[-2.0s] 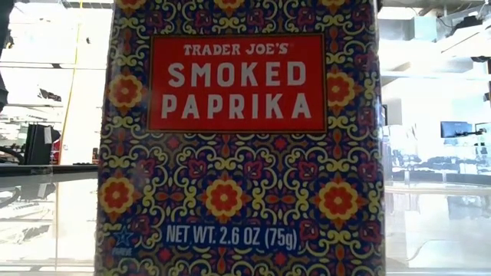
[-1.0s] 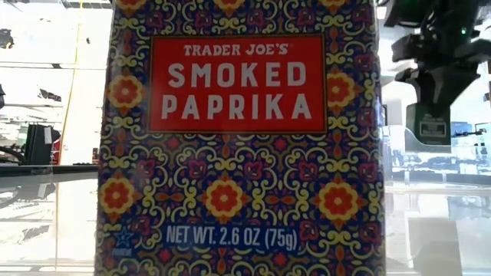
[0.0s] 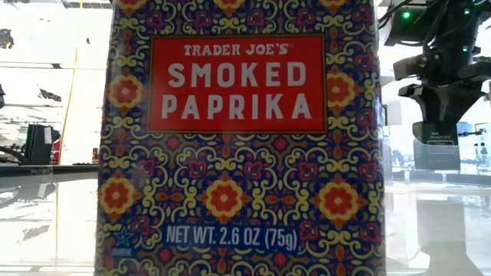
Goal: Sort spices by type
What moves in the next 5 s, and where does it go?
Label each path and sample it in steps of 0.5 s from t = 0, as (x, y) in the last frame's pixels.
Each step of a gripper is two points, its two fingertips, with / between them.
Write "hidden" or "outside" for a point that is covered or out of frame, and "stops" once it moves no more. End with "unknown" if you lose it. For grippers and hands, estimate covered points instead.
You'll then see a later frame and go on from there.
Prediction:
dark green spice box with framed label: (436, 146) (423, 149) (428, 156) stops
robot's left gripper: (239, 24)/(244, 8) (239, 23)/(244, 8) (239, 24)/(243, 9) (239, 24)/(243, 9) (239, 24)/(243, 9) (239, 24)/(243, 9) (238, 26)/(243, 11) (236, 30)/(242, 15) (226, 52)/(236, 29) (204, 57)/(205, 36) (135, 19)/outside
robot's right gripper: (440, 134)/(426, 134) (430, 139)/(416, 138) (433, 146)/(419, 145) (437, 146)/(418, 145) (435, 140)/(417, 139) (431, 129)/(413, 129) (381, 60)/(372, 63) (332, 8)/(330, 20) (328, 30)/(331, 43) (402, 73)/(404, 76) (447, 82)/(448, 85)

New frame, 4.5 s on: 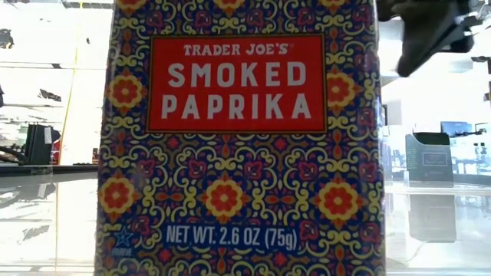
robot's left gripper: (204, 57)/(205, 36) (135, 19)/outside outside outside outside outside outside outside outside (143, 24)/(144, 11) (243, 35)/(242, 21)
robot's right gripper: (402, 73)/(404, 76) (447, 82)/(448, 85) (483, 61)/(481, 66) (482, 51)/(479, 57) (482, 51)/(479, 57) (481, 47)/(478, 53) (481, 44)/(478, 50) (481, 44)/(478, 50) (481, 44)/(477, 50) (438, 57)/(437, 62) (404, 68)/(406, 72)

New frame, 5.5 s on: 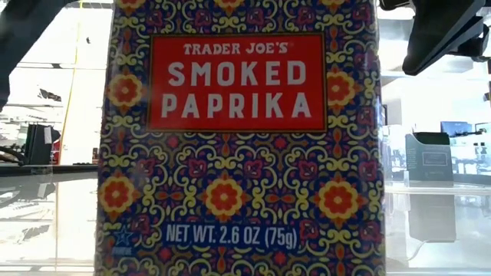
robot's left gripper: (259, 92)/(257, 83) (261, 104)/(261, 98) (259, 118)/(258, 113) (262, 118)/(261, 112) (261, 118)/(263, 112) (261, 118)/(264, 111) (260, 117)/(263, 109) (256, 81)/(259, 70) (231, 49)/(229, 34) (183, 75)/(180, 63) (145, 77)/(144, 73)
robot's right gripper: (406, 70)/(408, 74) (409, 73)/(411, 77) (406, 73)/(408, 77) (406, 73)/(408, 77) (405, 73)/(407, 76) (405, 73)/(407, 76) (406, 73)/(407, 76) (405, 73)/(407, 76) (403, 73)/(405, 77) (369, 74)/(387, 93) (323, 91)/(353, 108)

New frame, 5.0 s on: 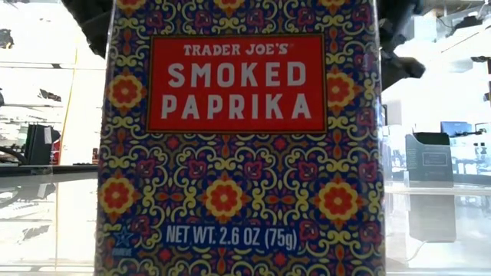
robot's right gripper: (323, 91)/(353, 108) (298, 88)/(319, 97) (343, 107)/(355, 107) (355, 142)/(356, 141) (367, 154)/(366, 154) (372, 153)/(371, 153) (348, 131)/(346, 131) (297, 72)/(296, 72) (276, 85)/(273, 85) (269, 117)/(265, 115) (264, 149)/(261, 147)

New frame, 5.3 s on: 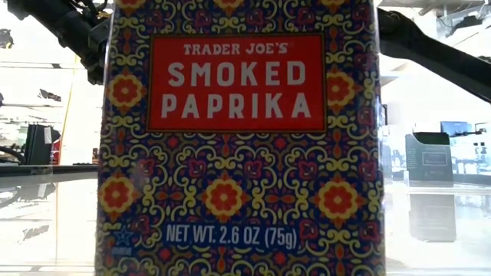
robot's right gripper: (256, 148)/(256, 144) (258, 149)/(258, 146) (258, 149)/(257, 146) (258, 151)/(257, 147) (252, 133)/(253, 129) (252, 107)/(260, 107) (254, 112)/(271, 114) (245, 124)/(264, 127) (242, 139)/(261, 141) (248, 148)/(267, 147) (251, 146)/(269, 145)

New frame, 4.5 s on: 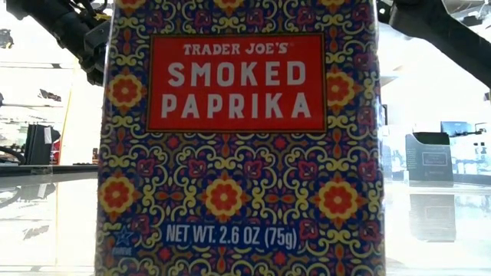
robot's left gripper: (141, 87)/(145, 79) (141, 87)/(145, 78) (141, 87)/(145, 78) (140, 88)/(143, 79) (141, 89)/(145, 75) (150, 76)/(154, 61) (154, 75)/(154, 60) (144, 83)/(142, 72) (141, 86)/(138, 75) stops
robot's right gripper: (248, 148)/(267, 147) (251, 146)/(269, 145) (279, 92)/(295, 96) (295, 63)/(314, 69) (331, 66)/(350, 70) (415, 31)/(422, 57) (413, 14)/(390, 61) outside/(237, 37) (195, 33)/(223, 81) (216, 38)/(238, 92) (279, 72)/(280, 109)

